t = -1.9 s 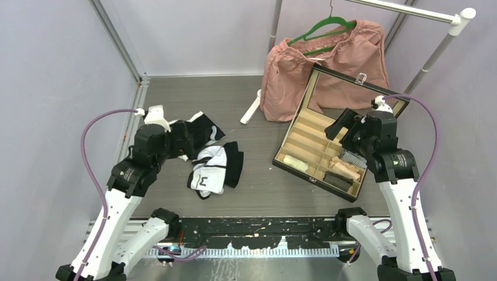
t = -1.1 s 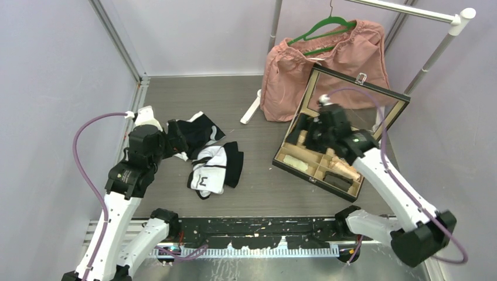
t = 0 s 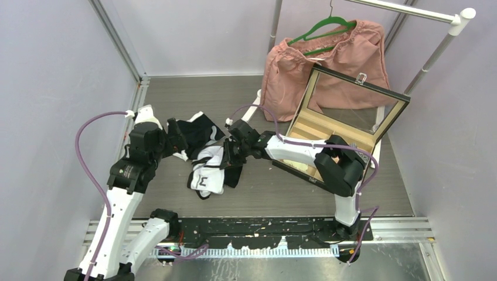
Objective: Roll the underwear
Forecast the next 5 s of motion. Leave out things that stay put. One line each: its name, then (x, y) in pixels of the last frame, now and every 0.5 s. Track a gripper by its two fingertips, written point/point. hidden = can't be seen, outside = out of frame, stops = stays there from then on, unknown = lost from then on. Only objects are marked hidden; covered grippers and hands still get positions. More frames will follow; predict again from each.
white underwear with black trim: (208, 171) (220, 160) (288, 154) (293, 158) (298, 162) (297, 164) (290, 164) (239, 146) (260, 179) (242, 170) (244, 176)
plain black underwear: (222, 165) (222, 164) (223, 165) (223, 164) (222, 164) (210, 152) (195, 139) stops
black underwear with white trim: (193, 135) (193, 135) (193, 135) (191, 135) (190, 134) (179, 127) (167, 119) stops
robot's left gripper: (159, 144)/(184, 136) (162, 144)/(185, 137) (195, 149)/(217, 147) (235, 171)/(253, 174) (230, 173)/(250, 173) (203, 144)/(220, 137) (198, 128)/(217, 118) (171, 133)/(191, 120) (181, 153)/(201, 142) (186, 156)/(206, 147) (172, 150)/(194, 140)
robot's right gripper: (220, 168)/(222, 168) (229, 145)/(229, 145) (279, 131)/(279, 131) (299, 136)/(299, 136) (301, 140)/(301, 140) (303, 144)/(303, 144) (280, 144)/(280, 144) (253, 130)/(254, 130) (260, 164)/(261, 164) (247, 157)/(248, 156) (242, 158)/(243, 158)

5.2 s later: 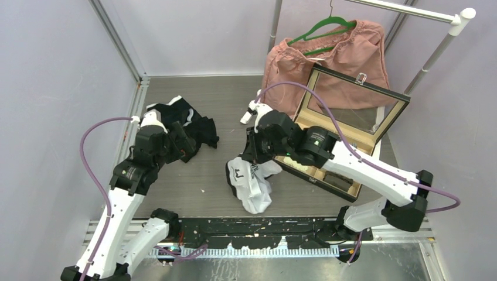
white underwear with black trim: (252, 183) (245, 178) (245, 178) (245, 178) (245, 178) (245, 178) (241, 178) (241, 178) (240, 178) (237, 173) (234, 166)
robot's left gripper: (171, 150)/(194, 141) (168, 156)/(190, 147) (197, 181)/(216, 177) (208, 188)/(223, 186) (213, 191)/(221, 189) (215, 190)/(215, 189) (211, 188)/(212, 187) (211, 187)/(212, 187) (211, 188)/(211, 188) (205, 188)/(205, 188) (187, 172)/(187, 171)
robot's right gripper: (242, 157)/(244, 156) (225, 151)/(238, 148) (248, 145)/(264, 142) (257, 163)/(271, 160) (256, 162)/(270, 160) (258, 169)/(271, 166) (256, 185)/(265, 179) (259, 176)/(266, 172) (255, 176)/(263, 171) (260, 167)/(260, 167) (272, 146)/(272, 146)

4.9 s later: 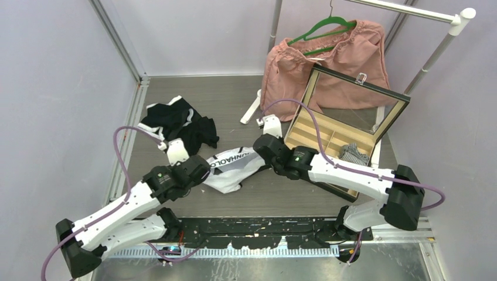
white underwear with black trim: (234, 168) (234, 153) (225, 141) (227, 160) (228, 172) (228, 172) (227, 171) stops
robot's left gripper: (191, 175)/(192, 175) (172, 154)/(173, 153) (168, 134)/(169, 134) (185, 187)/(188, 185) (184, 183)/(191, 179) (199, 173)/(199, 173) (193, 176)/(193, 176) (190, 172)/(190, 172) (188, 170)/(189, 170) (191, 159)/(191, 158) (221, 178)/(224, 178)
robot's right gripper: (269, 149)/(270, 149) (279, 134)/(279, 134) (264, 118)/(265, 118) (267, 177)/(273, 176) (270, 177)/(277, 177) (258, 168)/(261, 167) (258, 177)/(261, 176) (263, 191)/(267, 190) (266, 196)/(273, 193) (265, 176)/(275, 174) (270, 169)/(279, 169)

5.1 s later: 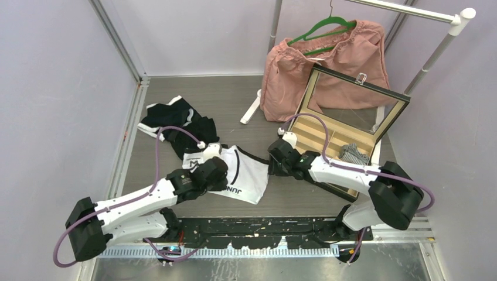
white underwear with black trim: (224, 174) (224, 174) (224, 174) (224, 174) (225, 174) (232, 176) (243, 177) (240, 179) (233, 181) (227, 183) (224, 183)
robot's left gripper: (223, 180)/(227, 180) (242, 188)/(247, 189) (251, 191)/(262, 196) (254, 195)/(263, 200) (260, 199)/(260, 199) (261, 198)/(261, 198) (272, 197)/(272, 197) (255, 194)/(256, 194) (228, 192)/(229, 192) (202, 196)/(202, 196) (195, 194)/(195, 194)
robot's right gripper: (269, 169)/(279, 169) (265, 166)/(273, 167) (269, 165)/(269, 165) (269, 166)/(269, 166) (269, 166)/(269, 166) (269, 161)/(270, 161) (280, 163)/(281, 163) (267, 158)/(267, 158) (238, 155)/(238, 155) (221, 160)/(221, 160) (215, 160)/(216, 160)

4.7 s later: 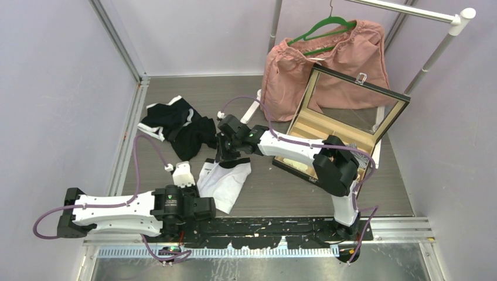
white underwear with black trim: (224, 183) (224, 183) (224, 183) (224, 183) (224, 183) (224, 183) (225, 183) (225, 182) (226, 181) (232, 173) (238, 163)
robot's left gripper: (197, 195)/(198, 195) (193, 192)/(194, 192) (195, 192)/(196, 191) (193, 191)/(194, 191) (188, 190)/(194, 188) (196, 181)/(203, 179) (217, 181)/(220, 180) (229, 193)/(231, 193) (232, 201)/(234, 201) (242, 191)/(245, 192) (227, 175)/(235, 175)
robot's right gripper: (217, 160)/(218, 160) (216, 160)/(216, 160) (216, 160)/(217, 160) (216, 160)/(217, 160) (212, 155)/(221, 155) (225, 154)/(232, 153) (239, 170)/(242, 170) (242, 169)/(246, 169) (243, 163)/(247, 163) (247, 153)/(252, 152) (249, 140)/(256, 138)

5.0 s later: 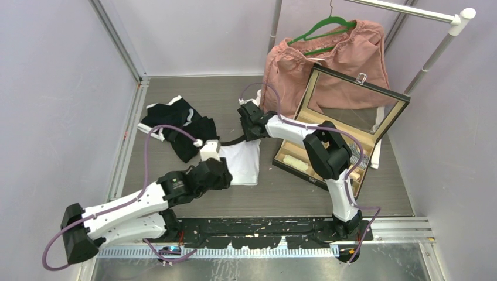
white underwear with black trim: (238, 161) (238, 161) (238, 160) (238, 160) (239, 160) (239, 160) (241, 160) (244, 160) (248, 160) stops
robot's left gripper: (223, 176)/(231, 176) (208, 184)/(216, 182) (196, 188)/(204, 184) (193, 189)/(202, 186) (193, 190)/(202, 186) (193, 191)/(202, 187) (205, 187)/(220, 182) (216, 181)/(227, 177) (227, 177)/(233, 175) (220, 176)/(230, 171) (225, 179)/(234, 175)
robot's right gripper: (249, 138)/(256, 136) (235, 131)/(247, 128) (209, 153)/(219, 149) (210, 154)/(220, 151) (211, 156)/(220, 153) (217, 154)/(218, 154) (228, 152)/(228, 152) stops

